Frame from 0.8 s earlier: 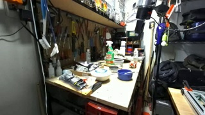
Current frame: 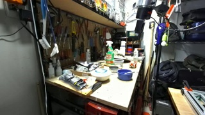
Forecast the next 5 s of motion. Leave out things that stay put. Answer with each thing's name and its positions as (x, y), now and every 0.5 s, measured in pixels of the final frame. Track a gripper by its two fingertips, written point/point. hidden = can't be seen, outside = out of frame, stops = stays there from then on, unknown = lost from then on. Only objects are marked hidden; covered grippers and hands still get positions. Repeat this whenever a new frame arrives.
white plastic spoon: (129, 73) (129, 73) (129, 73) (129, 73) (129, 73) (129, 73) (129, 73) (129, 73) (129, 73) (129, 72) (127, 69)
gripper: (138, 39)/(136, 41) (138, 39)/(136, 41) (138, 48)/(135, 52) (140, 57)/(136, 63) (144, 63)/(140, 69) (141, 63)/(132, 69) (143, 71)/(134, 77) (139, 73)/(131, 76) (138, 73)/(130, 76) (135, 76)/(132, 77) (130, 73)/(129, 73)

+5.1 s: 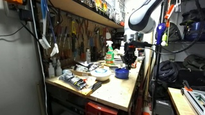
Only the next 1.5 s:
white plastic spoon: (126, 68) (127, 72) stops
gripper: (129, 70)/(128, 70) (127, 59)/(125, 59) (127, 60)/(125, 60) (121, 58)/(120, 58)

